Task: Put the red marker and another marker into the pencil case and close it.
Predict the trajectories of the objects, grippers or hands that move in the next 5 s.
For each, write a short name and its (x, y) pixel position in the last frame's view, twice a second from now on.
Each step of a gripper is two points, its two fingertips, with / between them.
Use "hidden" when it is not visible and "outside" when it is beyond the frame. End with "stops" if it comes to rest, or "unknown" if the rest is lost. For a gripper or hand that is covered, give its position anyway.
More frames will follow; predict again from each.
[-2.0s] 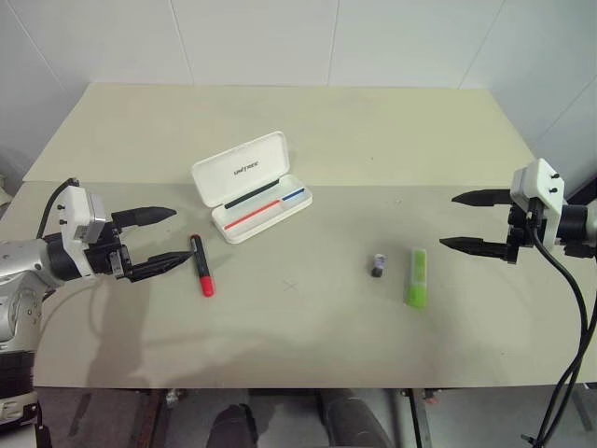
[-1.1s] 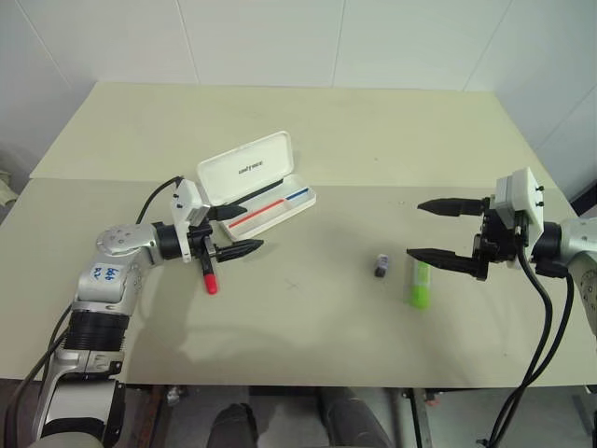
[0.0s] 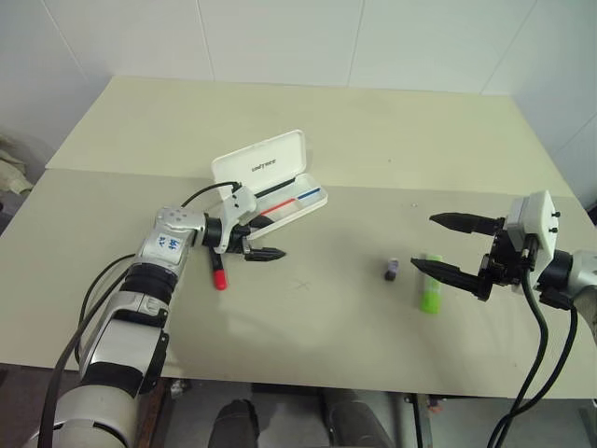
white pencil case: (270, 186) (272, 188) (282, 189) (301, 203) (322, 235) (312, 245) (308, 251) stops
left gripper: (275, 222)/(286, 254) (274, 227)/(281, 244) (274, 226)/(279, 235) (283, 243)/(286, 251) (293, 279)/(295, 287) (290, 283)/(289, 298) (290, 282)/(286, 307) (253, 248)/(265, 278) (204, 210)/(235, 234) (157, 197)/(203, 208) (177, 233)/(213, 236)
right gripper: (429, 218)/(410, 260) (434, 216)/(414, 259) (451, 205)/(430, 248) (461, 202)/(439, 245) (470, 200)/(449, 243) (471, 200)/(450, 243) (472, 201)/(451, 244) (462, 200)/(443, 243) (449, 199)/(434, 242) (433, 196)/(423, 240) (427, 186)/(416, 229)

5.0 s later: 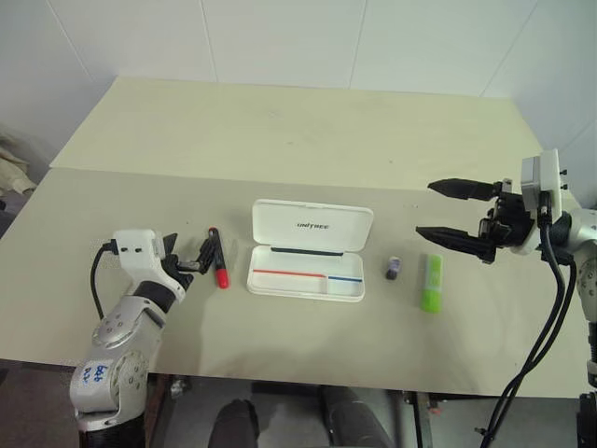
red and black marker: (217, 259) (217, 259) (217, 259) (213, 259) (154, 216) (208, 188) (253, 199) (309, 235) (313, 252) (312, 261) (311, 261)
left gripper: (177, 233)/(213, 236) (204, 233)/(239, 232) (202, 240)/(238, 235) (211, 239)/(221, 235) (154, 193)/(166, 192) (229, 167)/(235, 179) (276, 181)/(279, 195) (332, 229)/(332, 243) (337, 247)/(335, 259) (339, 256)/(334, 268) (348, 251)/(341, 290)
right gripper: (427, 186)/(416, 229) (431, 195)/(416, 237) (442, 193)/(425, 235) (445, 192)/(428, 234) (454, 189)/(439, 238) (437, 229)/(437, 287) (439, 236)/(434, 294) (430, 242)/(423, 298) (460, 247)/(451, 299) (453, 245)/(439, 294) (449, 240)/(433, 287)

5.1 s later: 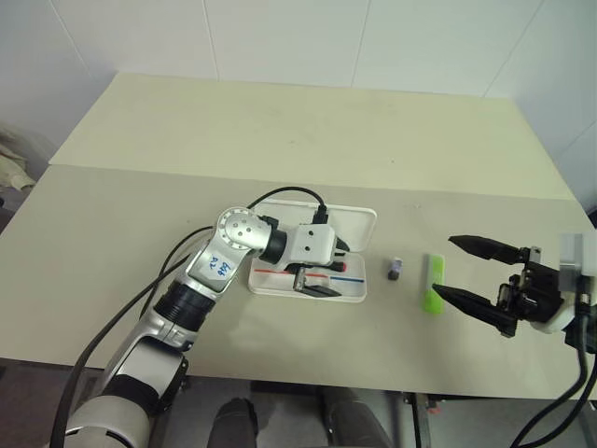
white pencil case: (312, 253) (310, 249) (310, 249) (310, 250) (311, 251) (312, 252) (310, 253) (308, 252) (305, 250) (300, 251) (299, 251)
green highlighter: (435, 284) (433, 283) (431, 282) (431, 283) (432, 282) (430, 270) (408, 240) (341, 270) (290, 282) (283, 276) (282, 276)
left gripper: (350, 250)/(342, 295) (326, 227)/(326, 282) (268, 221)/(275, 275) (225, 222)/(233, 278) (204, 222)/(211, 278) (199, 220)/(205, 276) (187, 221)/(193, 274) (168, 221)/(175, 271) (166, 231)/(173, 280) (173, 227)/(178, 278) (178, 226)/(182, 278)
right gripper: (448, 239)/(432, 286) (452, 237)/(419, 264) (450, 259)/(415, 273) (449, 267)/(415, 275) (442, 272)/(413, 278) (434, 264)/(416, 269) (406, 230)/(390, 245) (333, 259)/(327, 280) (283, 273)/(279, 293) (274, 268)/(271, 288) (271, 268)/(269, 287)

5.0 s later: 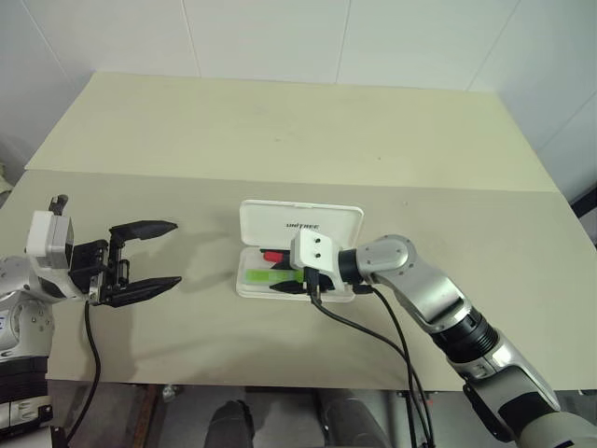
small purple and black item: hidden hidden hidden (383, 267) (383, 267) (384, 267) (385, 266) (382, 262) (363, 264) (346, 278) (342, 286)
left gripper: (178, 226)/(182, 278) (175, 216)/(179, 270) (182, 201)/(188, 255) (206, 196)/(205, 254) (217, 196)/(211, 250) (217, 216)/(207, 269) (218, 219)/(208, 273) (219, 218)/(210, 271) (218, 218)/(211, 271) (213, 220)/(207, 275) (203, 228)/(198, 284)
right gripper: (271, 268)/(269, 287) (267, 256)/(266, 304) (315, 242)/(307, 287) (398, 239)/(373, 270) (384, 251)/(358, 267) (392, 257)/(369, 273) (391, 259)/(372, 272) (386, 259)/(377, 268) (368, 259)/(361, 270) (350, 272)/(345, 286) (345, 279)/(343, 293)

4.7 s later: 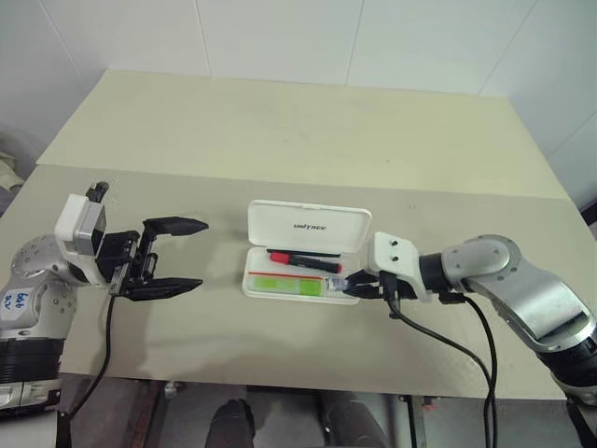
white pencil case: (306, 252) (306, 252) (306, 252) (306, 252) (306, 252) (307, 251) (308, 251) (308, 254) (307, 262) (305, 271) (305, 274)
left gripper: (209, 226)/(203, 282) (200, 229)/(195, 286) (206, 220)/(205, 276) (209, 208)/(215, 258) (215, 187)/(221, 211) (243, 180)/(243, 183) (277, 181)/(277, 184) (284, 199)/(283, 203) (287, 223)/(286, 226) (290, 249)/(288, 253) (292, 267)/(289, 271)
right gripper: (345, 278)/(342, 291) (345, 279)/(343, 294) (345, 260)/(343, 295) (360, 235)/(354, 284) (389, 220)/(375, 269) (408, 199)/(387, 245) (429, 212)/(405, 254) (464, 220)/(439, 263) (482, 224)/(462, 269) (486, 221)/(466, 268) (487, 219)/(466, 267)

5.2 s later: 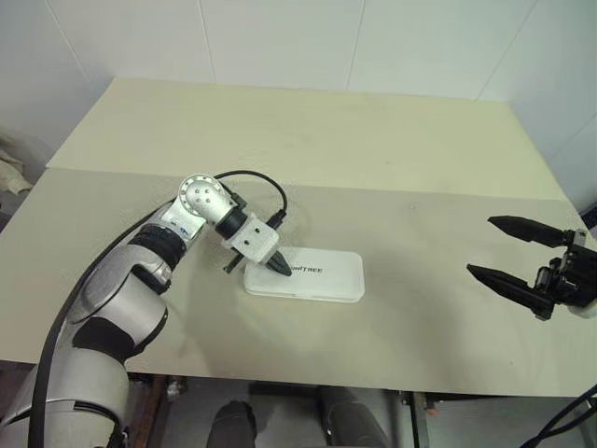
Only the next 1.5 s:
left gripper: (292, 272)/(289, 275) (295, 271)/(292, 274) (293, 262)/(290, 266) (271, 205)/(273, 226)
right gripper: (488, 219)/(466, 267) (483, 224)/(472, 276) (472, 211)/(466, 263) (462, 206)/(458, 257)

